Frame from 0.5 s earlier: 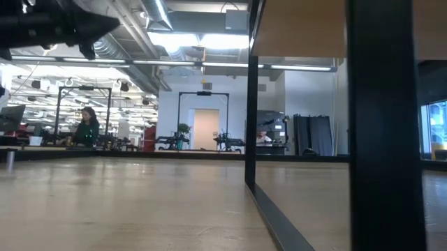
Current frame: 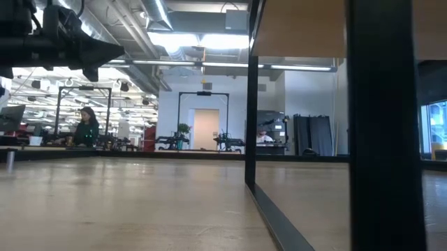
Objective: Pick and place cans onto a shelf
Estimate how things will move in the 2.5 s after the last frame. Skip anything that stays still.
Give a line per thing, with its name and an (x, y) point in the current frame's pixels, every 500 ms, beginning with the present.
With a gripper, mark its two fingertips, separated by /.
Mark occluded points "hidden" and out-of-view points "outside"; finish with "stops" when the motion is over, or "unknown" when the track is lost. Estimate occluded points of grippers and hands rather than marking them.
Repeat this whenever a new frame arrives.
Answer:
black robot gripper: (124, 49)/(123, 52) (126, 64)/(124, 67) (127, 79)/(126, 81) stops

